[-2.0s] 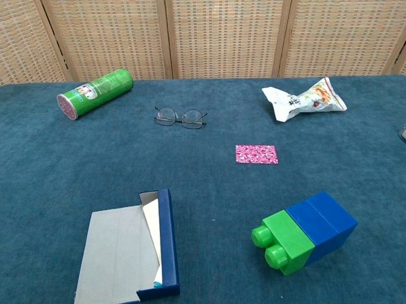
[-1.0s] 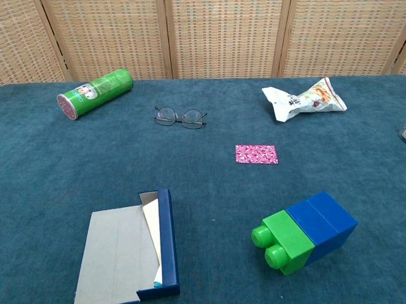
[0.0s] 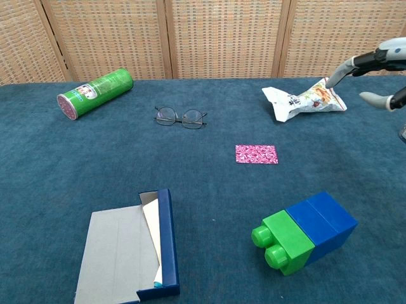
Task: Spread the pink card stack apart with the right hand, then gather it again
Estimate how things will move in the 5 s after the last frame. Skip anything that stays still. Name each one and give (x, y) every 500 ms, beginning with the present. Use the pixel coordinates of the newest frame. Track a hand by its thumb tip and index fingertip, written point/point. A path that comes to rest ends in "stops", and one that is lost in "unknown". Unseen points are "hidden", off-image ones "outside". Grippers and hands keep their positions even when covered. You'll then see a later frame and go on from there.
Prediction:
pink patterned card: (256, 154) (256, 154) (256, 154) (256, 154) (256, 154) (260, 154) (274, 154) (297, 153) (312, 153) stops
pink patterned card: (256, 154) (256, 154) (256, 154) (256, 154) (256, 154) (259, 154) (265, 153) (272, 153) stops
silver robot hand: (360, 94)/(327, 87) (319, 115)/(290, 109) (294, 131)/(268, 125) (274, 147)/(250, 141) (268, 158)/(246, 153) (276, 161)/(257, 158) (293, 162)/(275, 160) (318, 161)/(300, 161) (336, 159)/(318, 159) (337, 155)/(318, 155) (326, 154)/(307, 155)

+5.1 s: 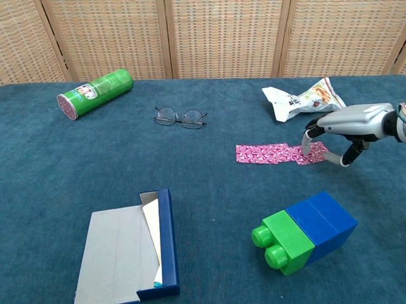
pink patterned card: (275, 153) (275, 153) (275, 153) (275, 153) (276, 154) (279, 162) (278, 171) (276, 176) (275, 176) (275, 179) (275, 183)
silver robot hand: (324, 154)/(305, 155) (343, 150)/(326, 150) (333, 147)/(316, 148) (300, 147)/(285, 149) (295, 150)/(281, 152) (303, 159)/(288, 160) (309, 169)/(292, 171) (312, 175)/(293, 176) (304, 175)/(285, 175) (298, 178)/(278, 179) (296, 181)/(273, 176)

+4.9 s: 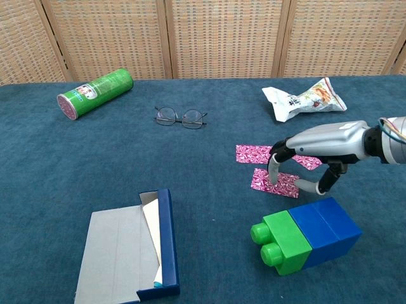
silver robot hand: (295, 182)/(273, 184) (299, 174)/(271, 146) (275, 163)/(259, 142) (268, 159)/(255, 140) (270, 162)/(257, 143) (271, 164)/(259, 145) (278, 158)/(265, 139) (274, 159)/(262, 140) stops

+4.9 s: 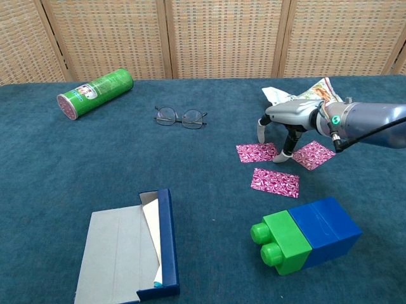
pink patterned card: (257, 153) (258, 153) (263, 148) (284, 140) (315, 148) (319, 151) (313, 154) stops
silver robot hand: (273, 161)/(262, 143) (273, 161)/(263, 143) (278, 156)/(268, 138) (300, 147)/(289, 130) (333, 155)/(318, 138) (337, 159)/(323, 142) (332, 153)/(312, 135) (319, 169)/(293, 144) (300, 185)/(271, 155) (285, 195)/(256, 164) (292, 189)/(262, 158)

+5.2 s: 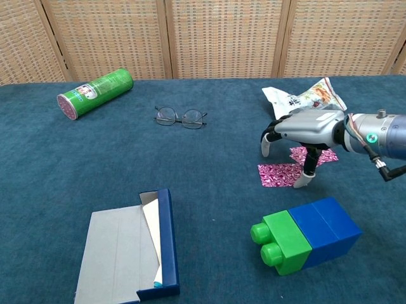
silver robot hand: (294, 186)/(265, 156) (294, 179)/(264, 149) (299, 186)/(268, 156) (299, 187)/(275, 162) (299, 188)/(276, 163) (298, 185)/(275, 160) (298, 184)/(277, 160) (299, 184)/(280, 161) (299, 185)/(280, 162) (298, 183)/(280, 162) (300, 174)/(288, 154)

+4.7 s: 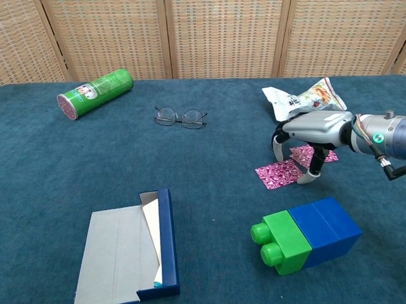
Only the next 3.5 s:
pink patterned card: (280, 174) (287, 163) (304, 152) (315, 147) (319, 150) stops
silver robot hand: (298, 182)/(280, 161) (301, 168)/(292, 150) (319, 158)/(309, 140) (332, 154)/(318, 136) (336, 152)/(313, 129) (339, 129)/(316, 106) (405, 95)/(388, 68) outside

